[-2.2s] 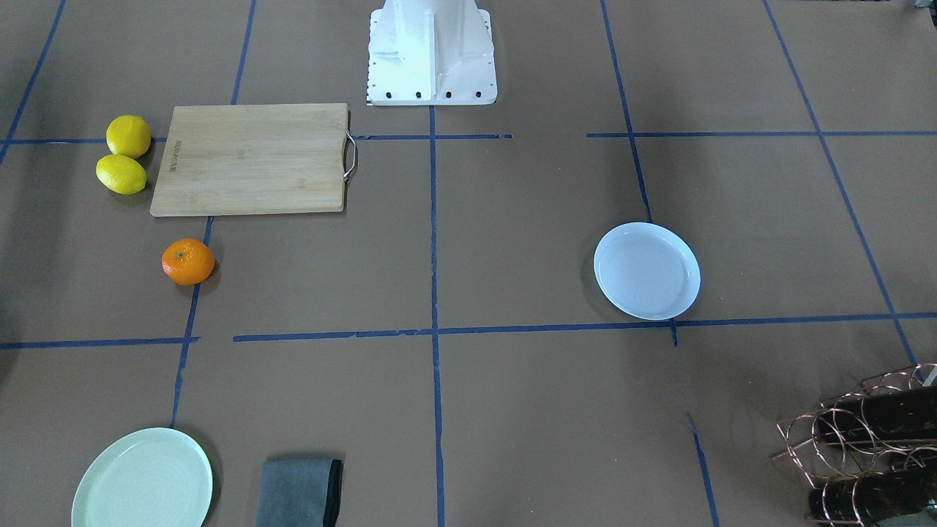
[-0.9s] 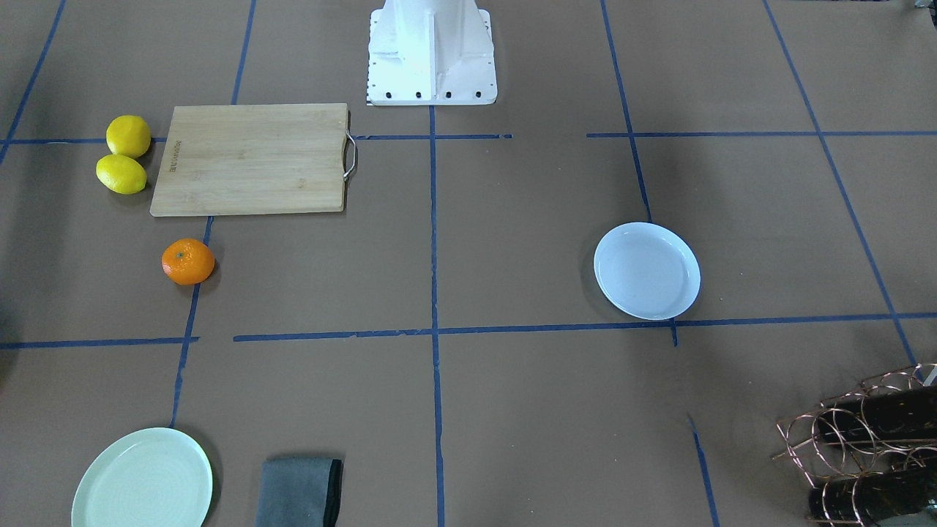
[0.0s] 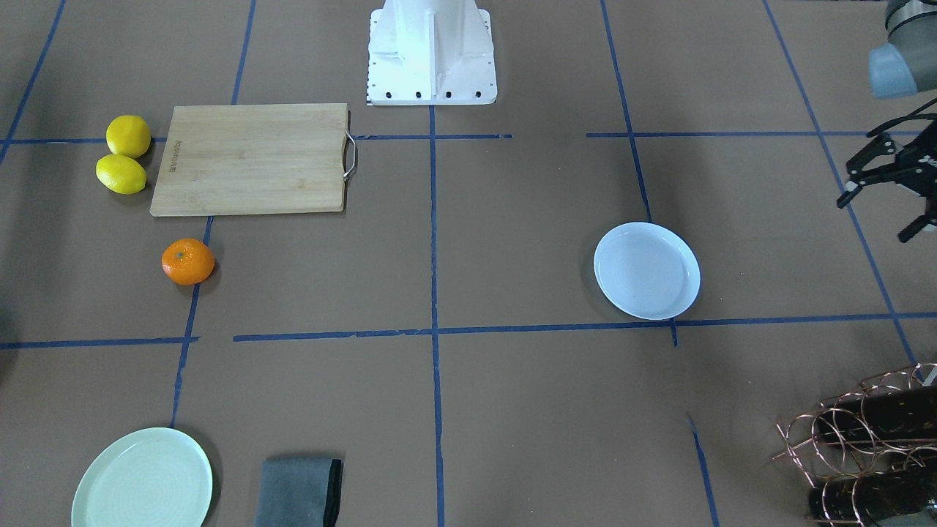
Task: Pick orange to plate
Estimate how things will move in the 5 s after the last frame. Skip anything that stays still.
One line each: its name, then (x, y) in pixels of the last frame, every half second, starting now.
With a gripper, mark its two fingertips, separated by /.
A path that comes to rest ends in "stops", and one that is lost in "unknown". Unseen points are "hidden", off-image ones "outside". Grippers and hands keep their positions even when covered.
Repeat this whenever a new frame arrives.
pale blue plate: (646, 271) (646, 271) (646, 271) (637, 267) (627, 263) (604, 260) (538, 258) (472, 255) (422, 253) stops
robot's left gripper: (870, 244)/(815, 215) (754, 255)/(711, 244) (713, 257)/(687, 254) (696, 268)/(679, 266) (686, 277)/(677, 276) (661, 265)/(660, 264) (583, 275)/(582, 275) (486, 262)/(484, 262) (471, 258)/(465, 257) (522, 255)/(475, 243) (691, 253)/(630, 232)

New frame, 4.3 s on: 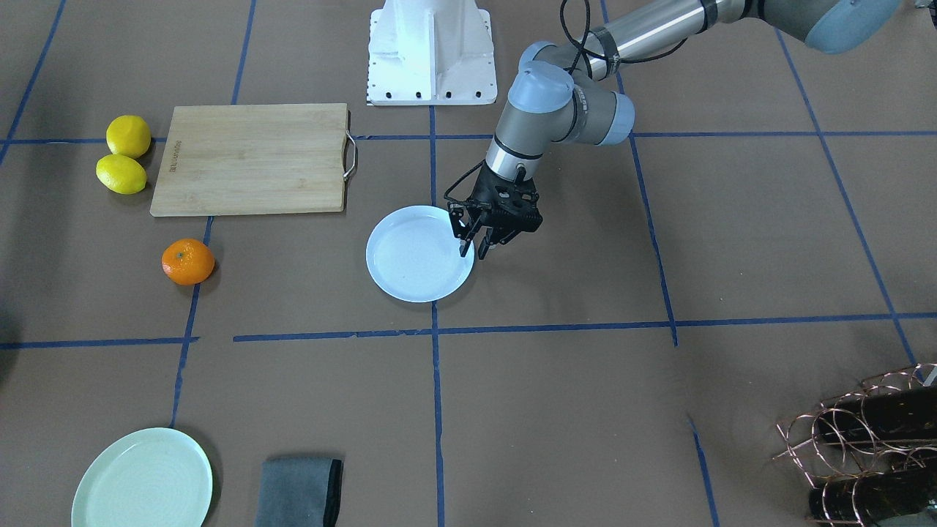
robot's left gripper: (491, 257)/(460, 251) (611, 251)/(554, 232) (847, 258)/(779, 235) outside outside outside outside stops
robot's right gripper: outside outside outside outside outside (65, 225)/outside (176, 251)/(114, 261) (200, 262)/(140, 270) (206, 264)/(148, 272) (210, 266)/(153, 273) (214, 264)/(162, 271)

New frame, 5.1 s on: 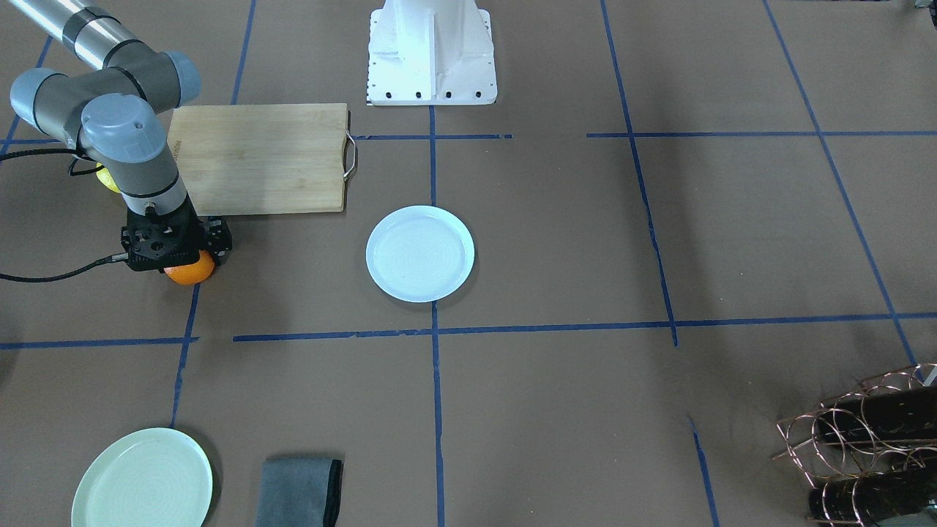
orange: (187, 262) (272, 261) (357, 260) (415, 259) stops
robot's right gripper: (216, 264)/(165, 271) (294, 263)/(248, 268) (398, 261)/(353, 262) (439, 267)/(397, 263) (439, 265)/(393, 259) (444, 260)/(391, 256) (315, 269)/(248, 278) (68, 263)/outside outside outside outside

